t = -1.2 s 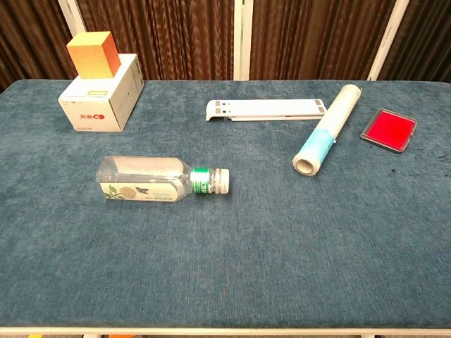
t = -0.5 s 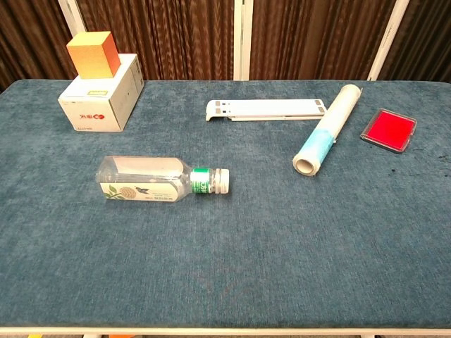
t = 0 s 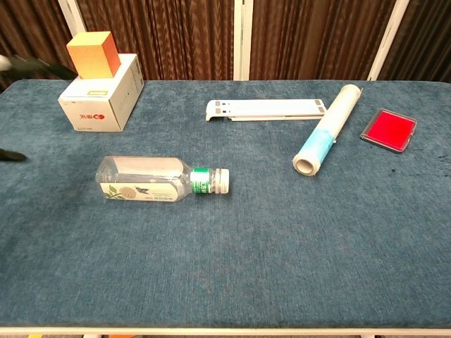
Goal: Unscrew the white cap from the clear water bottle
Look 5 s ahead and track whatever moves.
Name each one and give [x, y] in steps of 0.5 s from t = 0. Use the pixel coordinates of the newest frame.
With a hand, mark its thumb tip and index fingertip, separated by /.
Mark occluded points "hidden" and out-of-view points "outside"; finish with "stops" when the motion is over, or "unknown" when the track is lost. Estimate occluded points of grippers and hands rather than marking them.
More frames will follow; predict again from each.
clear plastic bottle with green label: [155, 179] [155, 179] [155, 179] [161, 174] [201, 113] [214, 118] [218, 117] [219, 118] [219, 115] [221, 109] [218, 106]
white bottle cap: [224, 181] [224, 181] [224, 181] [231, 163] [278, 62] [289, 68] [295, 68] [296, 71] [297, 68] [299, 56] [297, 53]
left robot hand: [25, 157]/[75, 76] [119, 194]/[149, 136] [135, 201]/[151, 158] [147, 190]/[152, 153] [180, 144]/[180, 92] [190, 151]/[192, 98] [195, 149]/[197, 96] [196, 149]/[198, 96] [196, 148]/[198, 95] [197, 144]/[198, 89] [194, 142]/[195, 87]
right robot hand: outside outside outside outside outside [354, 80]/[300, 45] [347, 92]/[295, 56] [342, 89]/[284, 53] [342, 86]/[281, 51] [329, 68]/[282, 27] [315, 69]/[280, 35]

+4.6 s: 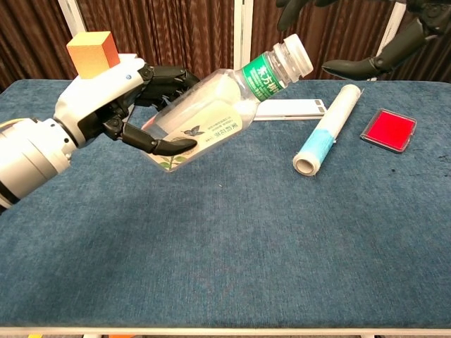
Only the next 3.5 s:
clear plastic bottle with green label: [220, 108] [218, 106] [216, 106] [198, 121] [153, 150] [131, 164] stops
white bottle cap: [299, 55] [297, 52] [300, 49] [318, 37] [336, 73] [325, 136] [302, 184] [293, 204]
left robot hand: [197, 143]/[197, 88] [194, 142]/[195, 87] [192, 142]/[192, 87] [176, 150]/[178, 99] [135, 172]/[147, 127] [66, 163]/[82, 113] [17, 144]/[32, 85] outside
right robot hand: [323, 67]/[280, 30] [313, 70]/[280, 36] [307, 69]/[283, 38] [322, 56]/[302, 30] [342, 89]/[321, 67] [332, 149]/[311, 131] [318, 182]/[288, 155] [320, 180]/[274, 137]

